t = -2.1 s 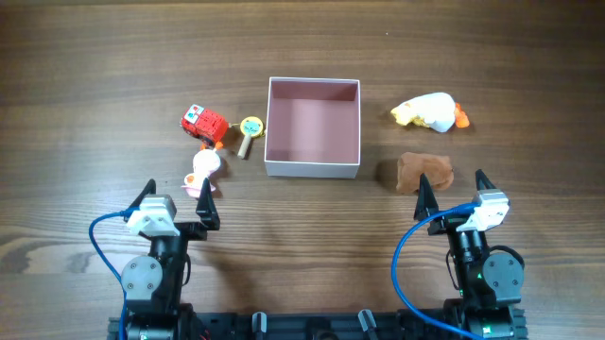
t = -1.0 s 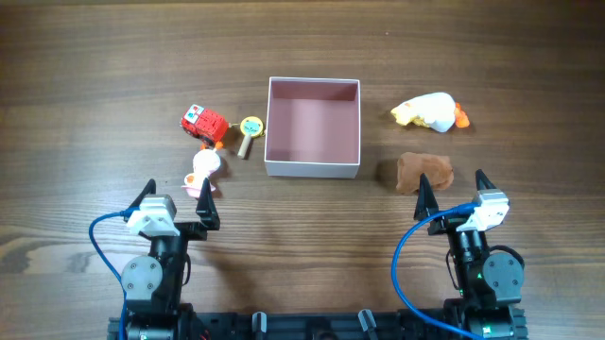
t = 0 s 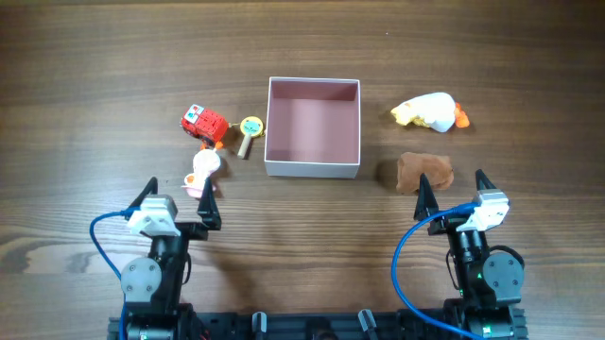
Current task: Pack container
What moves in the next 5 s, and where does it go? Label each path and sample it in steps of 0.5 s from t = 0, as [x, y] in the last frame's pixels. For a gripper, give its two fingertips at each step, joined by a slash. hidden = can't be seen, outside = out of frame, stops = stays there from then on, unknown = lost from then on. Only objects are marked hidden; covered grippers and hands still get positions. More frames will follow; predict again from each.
red toy truck: [204, 125] [204, 125] [204, 125] [204, 125] [204, 125] [204, 125] [202, 122] [206, 109] [251, 84] [302, 87] [299, 105]
robot's left gripper: [155, 179]/[205, 179] [145, 134]/[201, 135] [168, 62]/[215, 50] [185, 122]/[221, 95] [196, 140]/[227, 112] [202, 136]/[220, 118] [199, 135]/[211, 123] [186, 112]/[202, 101] [258, 88]/[278, 83] [289, 94]/[310, 94] [291, 109]/[311, 109]

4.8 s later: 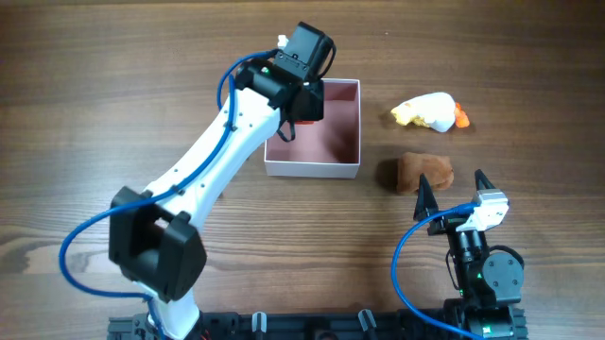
red toy truck: [302, 102] [296, 110] [293, 115] [290, 117] [286, 114] [285, 118] hidden hidden hidden hidden hidden
robot's left gripper: [291, 104]/[311, 104] [285, 111]/[304, 112] [282, 112]/[301, 112] [279, 116]/[297, 117] [274, 113]/[295, 114] [275, 112]/[295, 113] [269, 106]/[290, 107] [286, 137]/[286, 137] [291, 142]/[291, 142] [290, 137]/[291, 137] [286, 128]/[287, 128]

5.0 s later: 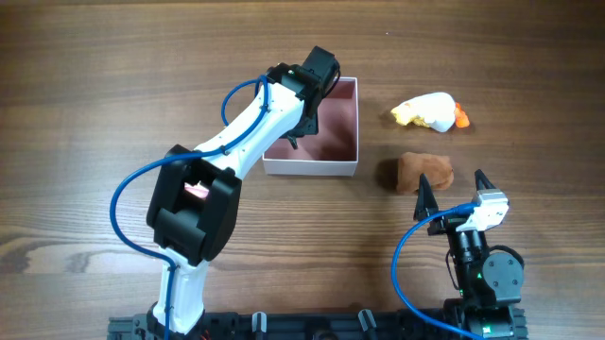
white and yellow plush duck: [430, 111] [430, 111] [430, 111] [430, 111] [430, 111] [430, 111] [430, 111] [430, 111] [430, 111] [441, 93] [410, 75]
robot's left gripper: [286, 128]/[287, 128] [289, 134]/[289, 134] [296, 135]/[296, 135] [257, 92]/[259, 91] [186, 126]/[232, 109] [189, 135]/[233, 119] stops
robot's right gripper: [425, 176]/[475, 171] [424, 176]/[475, 171] [425, 176]/[475, 171] [424, 176]/[475, 171] [425, 176]/[475, 171] [425, 176]/[475, 171] [428, 176]/[473, 178] [442, 105]/[496, 113] [418, 85]/[467, 84] [438, 113]/[439, 114] [432, 59]/[437, 58]

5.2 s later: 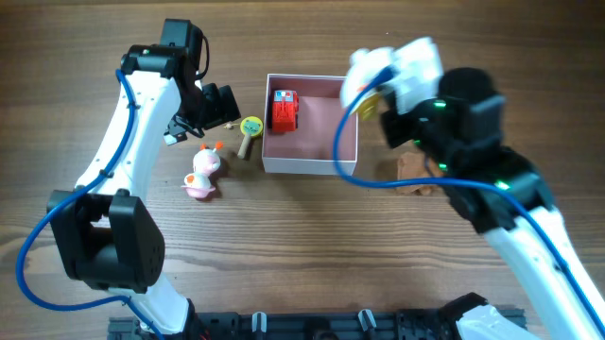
white and yellow plush duck: [371, 82] [325, 116] [317, 115] [320, 112] [327, 108] [329, 99] [329, 88] [320, 91] [313, 95] [313, 98] [313, 100]
robot's right gripper: [384, 81]/[388, 79] [330, 119]/[333, 116] [317, 111]/[318, 107] [326, 106]/[328, 101] [329, 107]/[330, 103] [334, 100]/[338, 98] [332, 89]/[336, 88] [321, 94]/[334, 93] [309, 93]/[336, 88] [307, 98]/[335, 88] [309, 95]/[336, 83]

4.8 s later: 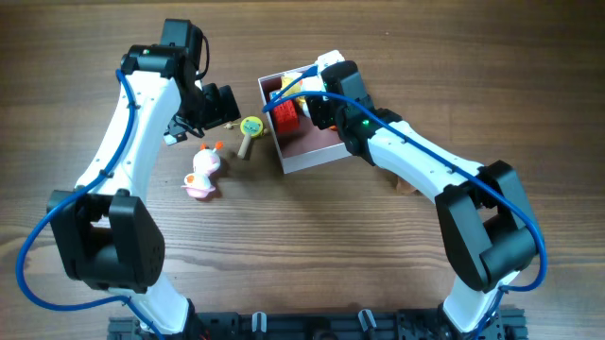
white and yellow plush duck: [313, 100] [313, 100] [313, 100] [315, 95] [317, 79] [316, 87] [315, 92] [313, 92] [313, 92] [309, 88] [314, 87]
robot's right gripper: [312, 97]/[339, 86] [303, 98]/[332, 83] [302, 101]/[331, 85] [313, 102]/[326, 95] [324, 76]/[326, 74] [326, 85]/[328, 83] [322, 88]/[324, 85] [320, 92]/[322, 89] [316, 99]/[330, 77] [305, 94]/[322, 68] [317, 97]/[342, 71]

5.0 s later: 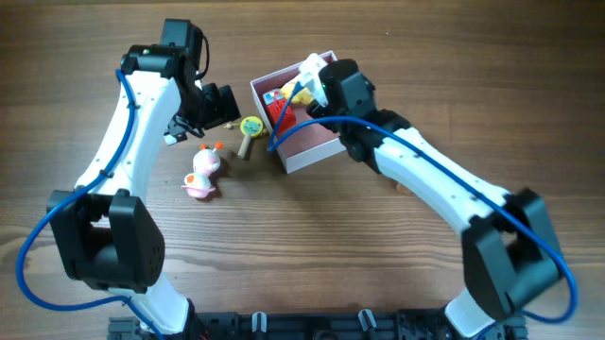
robot's right gripper: [320, 97]/[345, 72] [381, 94]/[381, 94] [375, 107]/[376, 107] [372, 127]/[372, 127] [362, 137]/[362, 137] [369, 141]/[369, 141] [399, 150]/[437, 156] [403, 169]/[443, 183] [419, 169]/[427, 171] [416, 170]/[434, 175] [417, 141]/[448, 159]

